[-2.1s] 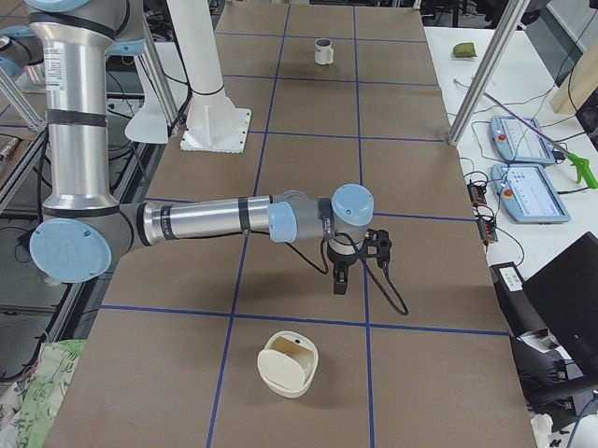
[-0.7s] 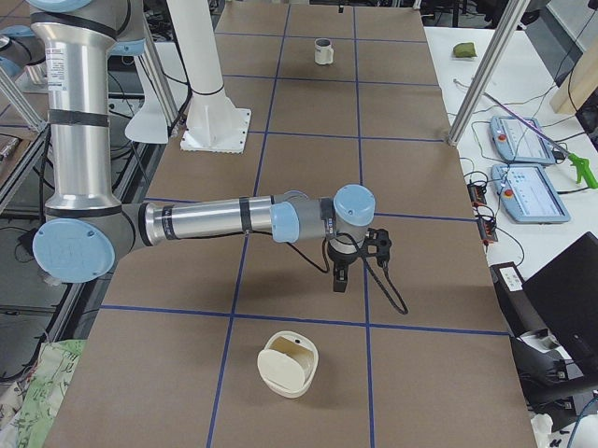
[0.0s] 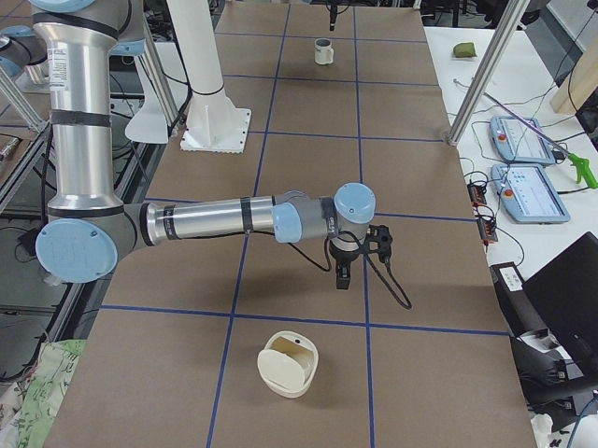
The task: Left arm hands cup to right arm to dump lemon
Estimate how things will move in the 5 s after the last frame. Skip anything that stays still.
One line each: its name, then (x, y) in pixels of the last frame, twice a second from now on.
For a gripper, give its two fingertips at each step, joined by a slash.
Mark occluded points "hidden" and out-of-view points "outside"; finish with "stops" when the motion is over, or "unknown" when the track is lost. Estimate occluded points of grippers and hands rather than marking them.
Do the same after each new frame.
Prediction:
white mug: (323, 51) (323, 51) (323, 51) (323, 51) (329, 55) (339, 60) (349, 65) (356, 75) (361, 88) (365, 99) (365, 99)
robot's left gripper: (328, 31)/(328, 37) (324, 38)/(323, 45) (324, 42)/(322, 49) (323, 45)/(321, 50) (322, 48)/(321, 50) (326, 50)/(326, 50) (343, 55)/(343, 55) (350, 72)/(350, 73) (354, 89)/(354, 89) (356, 93)/(357, 93) (357, 93)/(358, 93)
robot's right gripper: (339, 254)/(340, 284) (340, 254)/(341, 283) (339, 253)/(341, 282) (338, 252)/(340, 281) (337, 251)/(340, 280) (339, 248)/(343, 277) (343, 234)/(352, 261) (354, 201)/(368, 224) (362, 170)/(375, 189) (350, 139)/(362, 156) (335, 119)/(345, 135)

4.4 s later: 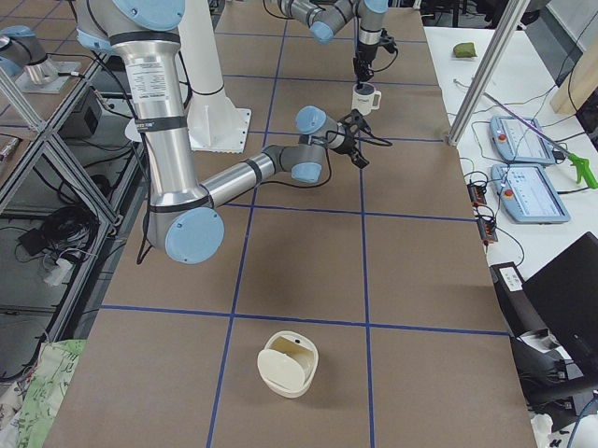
white mug: (364, 99) (365, 99) (366, 100) (364, 100) (361, 101) (356, 104) (351, 106) (349, 106) stops
robot's left gripper: (356, 93)/(356, 93) (357, 93)/(357, 93) (357, 93)/(358, 94) (355, 93)/(356, 93) (352, 94)/(352, 95) (347, 96)/(348, 97) (342, 99)/(343, 99) (340, 98)/(340, 99) stops
robot's right gripper: (354, 144)/(366, 162) (337, 123)/(348, 139) (330, 108)/(339, 123) (334, 106)/(342, 120) stops

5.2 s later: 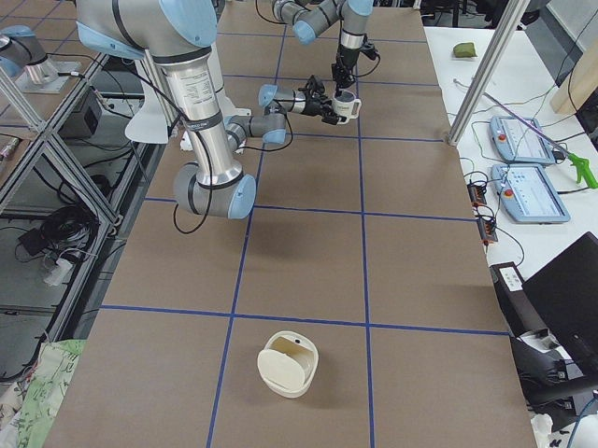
white mug: (345, 107) (345, 107) (345, 107) (345, 107) (347, 114) (353, 135) (351, 176) (345, 229) (330, 268) (309, 297) (305, 304)
yellow-green lemon: hidden hidden hidden hidden hidden hidden hidden (342, 251) (330, 268) (310, 295) hidden
robot's left gripper: (335, 100)/(335, 100) (335, 100)/(335, 100) (334, 100)/(335, 101) (333, 99)/(335, 101) (335, 78)/(346, 86) (342, 70)/(354, 77) (345, 72)/(357, 80) stops
robot's right gripper: (339, 106)/(346, 120) (339, 106)/(346, 120) (339, 106)/(346, 120) (340, 107)/(346, 119) (341, 108)/(347, 121) (350, 127)/(356, 142) (352, 177)/(357, 196) (348, 223)/(351, 247) (338, 263)/(339, 291) (316, 282)/(315, 314) (314, 282)/(311, 312)

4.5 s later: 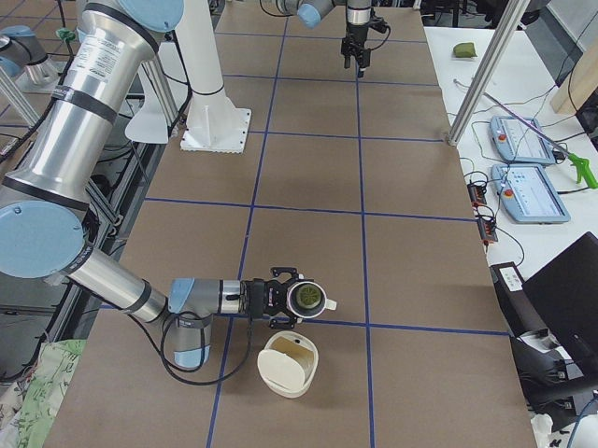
white mug: (307, 300) (305, 304) (303, 309) (301, 314) (301, 316) (302, 317) (302, 317) (301, 312) (301, 307) (320, 281) (347, 237)
robot's left gripper: (345, 74)/(357, 82) (345, 74)/(357, 82) (346, 73)/(358, 81) (348, 72)/(360, 80) (349, 69)/(362, 76) (353, 65)/(365, 72) stops
robot's right gripper: (315, 283)/(314, 314) (314, 283)/(311, 312) (314, 289)/(309, 313) (313, 297)/(307, 313) (312, 302)/(306, 308) (314, 309)/(308, 306) (308, 315)/(303, 306) (297, 324)/(294, 307) (294, 321)/(290, 303) (329, 280)/(322, 274) (374, 223)/(362, 228)

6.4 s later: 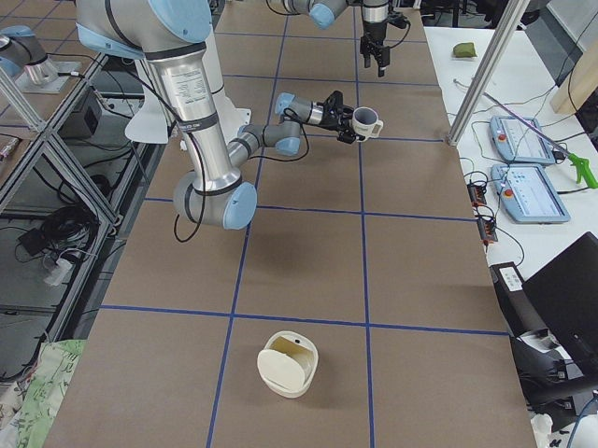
white mug: (365, 124) (360, 114) (356, 109) (356, 109) (356, 109) (355, 109) (353, 109) (353, 109) (353, 109) (354, 108) (359, 102)
robot's left gripper: (365, 73)/(377, 81) (367, 78)/(378, 88) (357, 83)/(368, 93) (348, 86)/(355, 95) (343, 92)/(349, 102) (344, 95)/(349, 103) stops
robot's right gripper: (364, 123)/(365, 140) (355, 113)/(357, 127) (355, 109)/(357, 123) (355, 109)/(357, 123) (355, 109)/(357, 122) (354, 109)/(356, 122) (353, 109)/(355, 122) (353, 109)/(355, 122) (353, 109)/(355, 121) (353, 109)/(355, 122) (352, 113)/(353, 127)

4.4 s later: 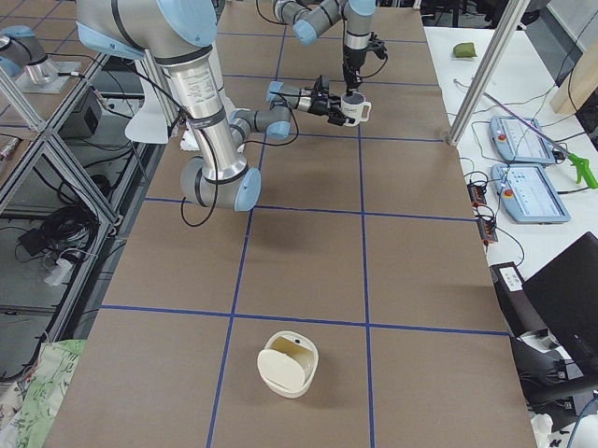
white mug: (353, 109) (358, 103) (363, 97) (364, 87) (361, 70) (355, 60) (348, 52) (342, 45) (336, 44) (332, 45) (329, 48)
robot's left gripper: (346, 100)/(347, 100) (347, 99)/(347, 99) (351, 93)/(352, 93) (360, 79)/(360, 79) (355, 62)/(356, 63) (354, 52)/(354, 52) (349, 45)/(349, 45) (340, 39)/(340, 39) (330, 39)/(330, 39) (328, 40)/(328, 41) (326, 43)/(326, 43)
robot's right gripper: (353, 109)/(355, 122) (352, 111)/(354, 125) (350, 120)/(352, 134) (352, 122)/(354, 136) (363, 132)/(368, 147) (380, 157)/(386, 175) (384, 187)/(390, 209) (375, 219)/(383, 245) (372, 227)/(381, 253) stops

